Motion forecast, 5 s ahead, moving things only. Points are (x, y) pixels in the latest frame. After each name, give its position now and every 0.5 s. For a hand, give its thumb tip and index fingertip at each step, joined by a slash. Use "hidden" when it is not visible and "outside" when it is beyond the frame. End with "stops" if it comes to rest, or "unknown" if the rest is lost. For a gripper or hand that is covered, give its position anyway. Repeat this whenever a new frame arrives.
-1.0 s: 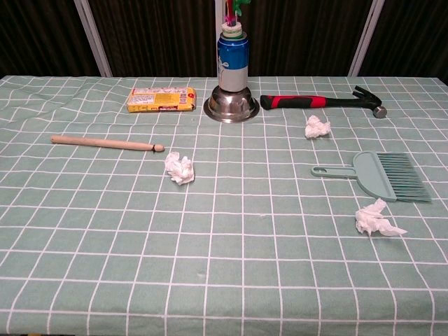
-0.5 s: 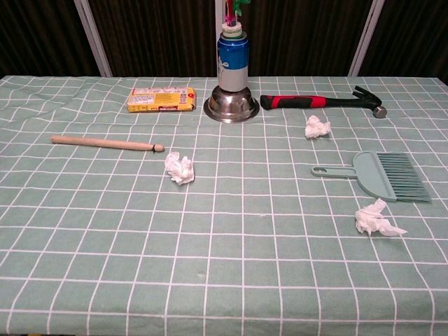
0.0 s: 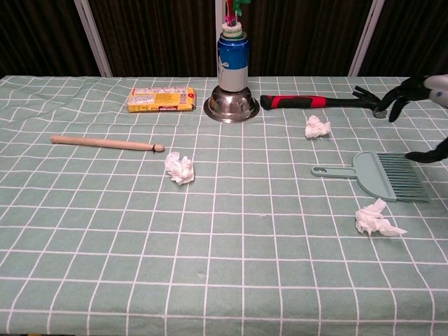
green hand brush: (377, 176) (377, 176) (377, 177) (377, 150) (359, 110) (325, 114) (274, 139) (218, 150) (197, 135) (305, 117) (400, 147)
crumpled white tissue: (317, 127) (317, 127) (317, 127) (317, 127) (317, 127) (315, 129) (275, 146) (222, 162) (202, 166) stops
right robot hand: (407, 155)/(391, 120) (362, 173)/(346, 146) (340, 180)/(327, 162) (338, 147)/(329, 131) (325, 100)/(320, 86) (294, 102)/(288, 89) (246, 124)/(239, 111) (189, 132)/(182, 117) (168, 111)/(162, 96) (280, 85)/(277, 68) (379, 118)/(377, 102)

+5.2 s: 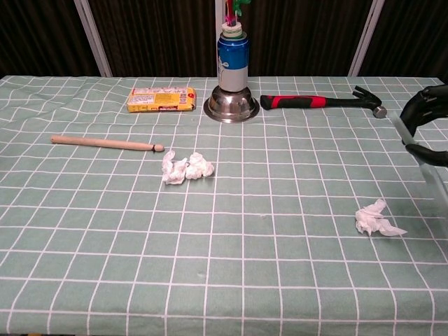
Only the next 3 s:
green hand brush: (427, 171) (360, 192) (278, 173) (220, 164) (195, 149) (244, 129) (321, 117)
crumpled white tissue: (199, 167) (199, 167) (199, 167) (199, 167) (195, 165) (190, 162) (190, 162)
crumpled white tissue: (377, 220) (359, 216) (284, 197) (230, 187) (206, 180) (199, 178) (199, 178)
crumpled white tissue: (174, 169) (174, 169) (174, 169) (174, 169) (171, 167) (165, 165) (165, 165)
right robot hand: (407, 147)/(405, 133) (331, 165)/(328, 150) (246, 151)/(243, 132) (186, 142)/(183, 124) (159, 126)/(157, 107) (208, 107)/(204, 89) (286, 102)/(279, 83)

